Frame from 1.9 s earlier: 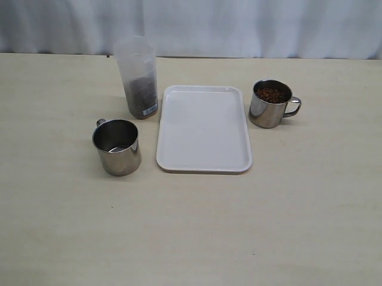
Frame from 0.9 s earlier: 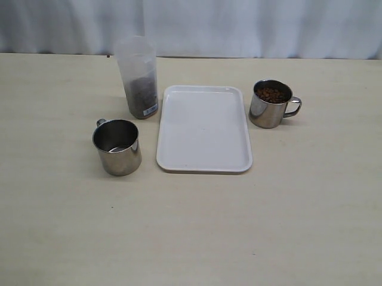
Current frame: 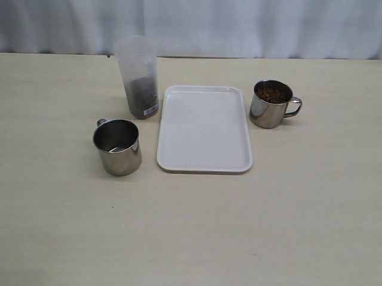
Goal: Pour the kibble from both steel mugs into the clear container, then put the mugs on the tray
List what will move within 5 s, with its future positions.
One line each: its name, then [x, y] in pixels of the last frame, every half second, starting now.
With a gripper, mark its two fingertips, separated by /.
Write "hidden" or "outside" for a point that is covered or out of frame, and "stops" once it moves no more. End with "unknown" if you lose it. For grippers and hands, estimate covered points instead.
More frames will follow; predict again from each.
robot's right gripper: outside [315, 79]/[317, 79] outside [298, 154]/[301, 154] [276, 147]/[278, 147] [250, 132]/[281, 134] [247, 119]/[281, 119] [245, 111]/[279, 111] [245, 121]/[278, 120] [251, 113]/[284, 115] [249, 110]/[282, 112]

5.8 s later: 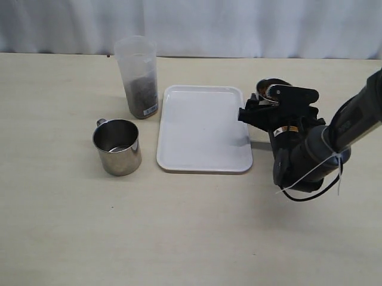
steel mug with handle: [275, 102] [285, 101] [290, 101] [293, 101] [297, 101] [296, 99] [300, 84] [289, 58] [244, 39] [199, 21] [173, 8]
robot's right gripper: [258, 98]/[290, 101] [267, 104]/[300, 107] [276, 101]/[309, 104] [278, 105]/[310, 108] [278, 98]/[309, 102] [279, 99]/[307, 100] [287, 83]/[319, 81] [269, 70]/[301, 63] [215, 43]/[246, 26] [181, 27]/[208, 2] [166, 27]/[189, 2]

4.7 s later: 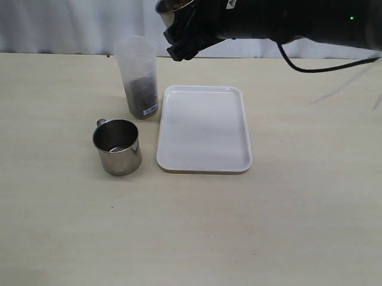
steel mug with handle: [181, 13] [169, 6] [163, 8] [156, 11] [159, 13] [160, 14] [158, 14] [156, 13] [154, 12] [154, 13] [153, 16]
robot's right gripper: [173, 32]/[198, 8] [165, 24]/outside [171, 30]/[187, 1] [160, 27]/outside [164, 30]/outside [163, 26]/outside [159, 32]/outside [162, 26]/outside [158, 23]/outside [159, 20]/outside [163, 25]/outside

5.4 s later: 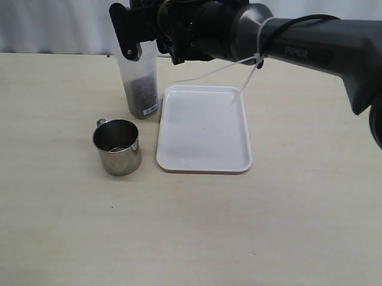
steel mug with handle: [152, 16] [151, 15] [150, 14] [149, 14] [149, 13] [147, 16] [146, 18] [146, 18] [146, 16] [145, 14] [143, 11]
robot's right gripper: [162, 23]/outside [161, 20]/outside [160, 18]/outside [160, 15]/outside [159, 14]/outside [159, 22]/outside [159, 21]/outside [160, 21]/outside [160, 21]/outside [156, 13]/outside [158, 11]/outside

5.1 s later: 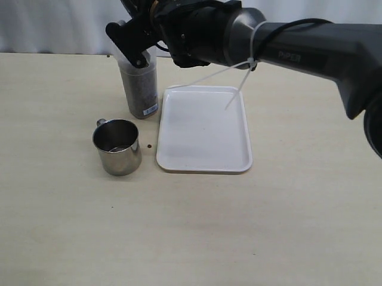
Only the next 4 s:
steel mug with handle: [143, 11] [137, 12] [138, 12] [134, 10] [127, 5] [126, 5] [142, 14] [168, 28] [193, 43]
robot's right gripper: [160, 11]/outside [154, 11]/outside [157, 9]/outside [157, 9]/outside outside outside [148, 16]/outside [163, 31]/outside [192, 57]/[212, 32]

